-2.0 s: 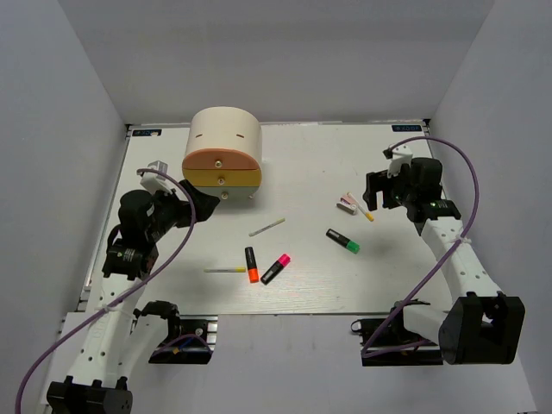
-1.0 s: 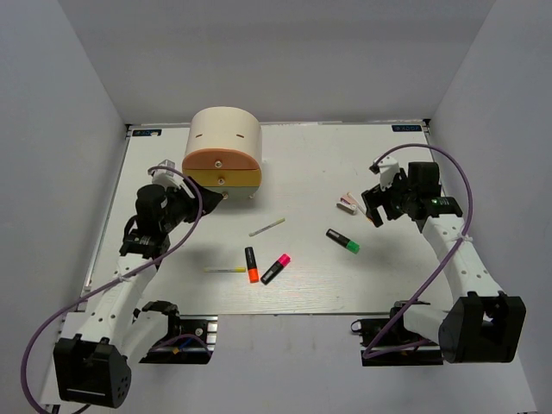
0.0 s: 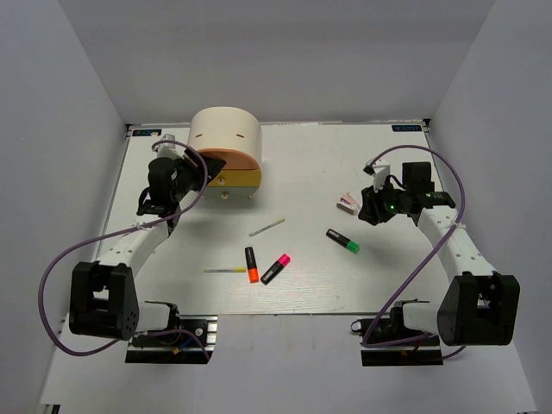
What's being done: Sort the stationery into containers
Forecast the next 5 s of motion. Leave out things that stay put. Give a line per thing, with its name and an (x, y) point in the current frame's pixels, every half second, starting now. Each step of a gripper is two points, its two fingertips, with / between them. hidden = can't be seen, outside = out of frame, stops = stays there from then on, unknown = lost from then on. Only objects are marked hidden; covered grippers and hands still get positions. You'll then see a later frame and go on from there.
robot's left gripper: (214, 169)/(224, 161) (218, 165)/(223, 160) (218, 165)/(222, 162) (215, 182)/(219, 179) (211, 189)/(224, 179) (206, 202)/(225, 195) (202, 218)/(222, 212) (200, 225)/(220, 218) stops
robot's right gripper: (359, 216)/(367, 210) (359, 215)/(367, 209) (359, 215)/(367, 209) (357, 216)/(367, 209) (355, 218)/(366, 210) (353, 218)/(365, 207) (349, 205)/(356, 199) (345, 209)/(354, 200) (344, 205)/(350, 199) (341, 208)/(350, 198) (343, 205)/(352, 195)

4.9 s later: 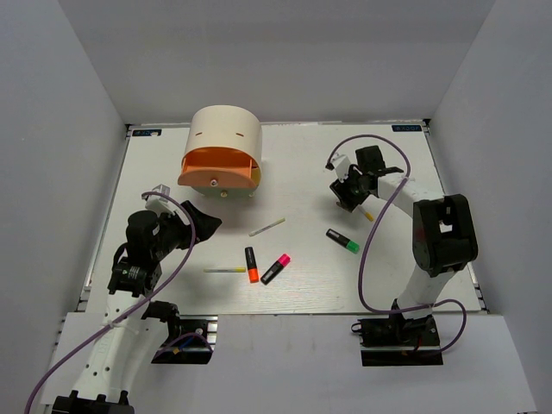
small pink stapler: (347, 205) (346, 204) (341, 199) (280, 162) (235, 150) (222, 161) (223, 169) (223, 170) (223, 167) hidden hidden
orange arched drawer: (219, 169) (219, 169) (219, 169) (219, 169) (219, 169) (219, 169) (219, 169) (219, 169) (221, 167) (222, 161) (223, 158)
robot's left gripper: (199, 227)/(219, 220) (199, 227)/(219, 219) (200, 226)/(220, 219) (202, 229)/(221, 222) (202, 230)/(221, 223) (204, 227)/(222, 220) (205, 222)/(224, 214) (208, 199)/(222, 193) (212, 185)/(223, 181) (214, 177)/(226, 172) (217, 170)/(227, 166)
robot's right gripper: (343, 205)/(353, 195) (343, 208)/(351, 199) (340, 203)/(345, 197) (283, 151)/(286, 141) (229, 158)/(231, 148) (220, 160)/(222, 150) (220, 162)/(222, 148) (260, 137)/(264, 128) (302, 175)/(303, 173) (318, 187)/(319, 185) (325, 190)/(327, 187)

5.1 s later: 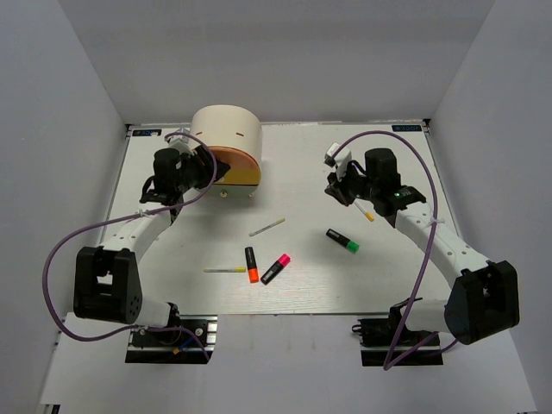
robot's left gripper: (217, 170)/(228, 165) (218, 168)/(228, 164) (219, 165)/(229, 161) (220, 163)/(230, 159) (217, 178)/(227, 175) (215, 188)/(226, 185) (215, 179)/(226, 177) (215, 176)/(224, 174) (219, 175)/(224, 174) (219, 181)/(225, 180) (219, 188)/(224, 187)

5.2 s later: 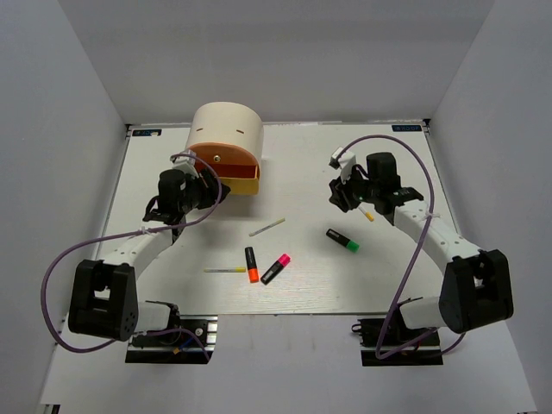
white pen with orange cap: (361, 207) (361, 207) (361, 207) (358, 208) (340, 197) (281, 157) (233, 165) (229, 166) hidden hidden hidden
robot's left gripper: (215, 191)/(229, 188) (205, 193)/(224, 190) (196, 231)/(214, 224) (200, 243)/(215, 231) (202, 247)/(215, 233) (202, 251)/(215, 236) (202, 254)/(215, 238) (202, 257)/(215, 241) (204, 261)/(215, 246) (207, 267)/(216, 254) (214, 273)/(224, 259)
robot's right gripper: (330, 199)/(338, 190) (344, 203)/(353, 197) (350, 205)/(359, 199) (356, 205)/(358, 204) (338, 192)/(339, 191) (270, 156)/(270, 154) (226, 166)/(226, 163) (223, 168)/(223, 165) (227, 173)/(227, 166) (266, 167)/(268, 162) (291, 175)/(294, 170)

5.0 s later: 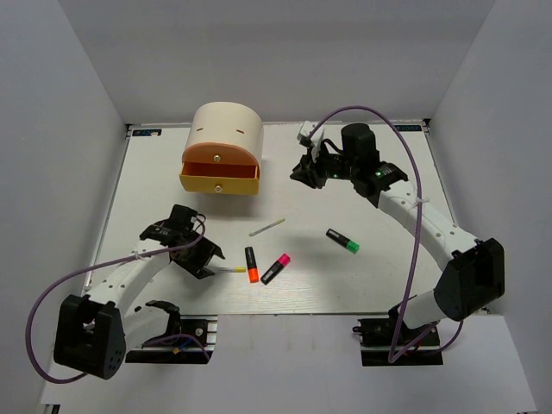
white pen with bright yellow cap: (225, 270) (225, 270) (224, 265) (222, 234) (222, 175) (226, 168) (225, 169) hidden hidden hidden hidden
robot's left gripper: (213, 273)/(223, 258) (221, 277)/(228, 267) (228, 271)/(230, 269) (223, 227)/(225, 224) (223, 177)/(225, 174) (229, 169)/(229, 167) (228, 171)/(229, 168) (227, 175)/(232, 156) (209, 196)/(222, 176) (197, 240)/(212, 221) (198, 244)/(214, 226)
robot's right gripper: (290, 175)/(292, 170) (302, 175)/(304, 170) (308, 175)/(311, 170) (313, 185)/(315, 181) (316, 188)/(316, 188) (318, 191)/(318, 191) (318, 191)/(319, 190) (314, 203)/(317, 195) (295, 221)/(292, 210) (283, 229)/(278, 219) (281, 222)/(277, 213)

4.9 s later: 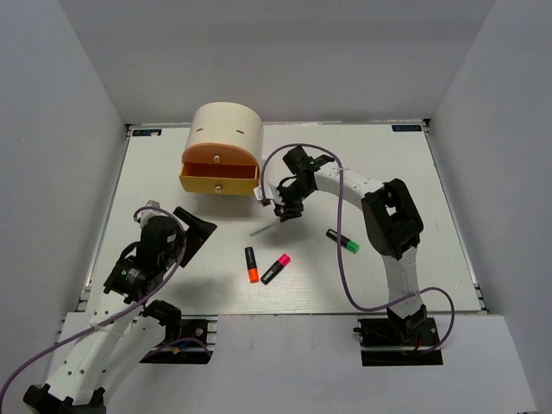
white pen with pale yellow cap: (267, 227) (267, 227) (270, 228) (264, 207) (238, 165) (222, 166) (225, 166) hidden hidden hidden hidden
robot's left gripper: (198, 244)/(214, 225) (198, 245)/(214, 226) (197, 248)/(213, 229) (200, 248)/(216, 230) (204, 234)/(224, 222) (201, 218)/(224, 210) (199, 210)/(222, 203) (203, 202)/(226, 197) (208, 195)/(231, 191) (211, 186)/(233, 182) (214, 183)/(236, 179)
robot's right gripper: (280, 221)/(276, 212) (283, 225)/(279, 216) (281, 222)/(280, 221) (284, 213)/(283, 211) (249, 156)/(249, 153) (237, 166)/(237, 164) (241, 170)/(241, 168) (241, 176)/(242, 167) (270, 160)/(271, 154) (308, 172)/(309, 171) (321, 172)/(321, 171)

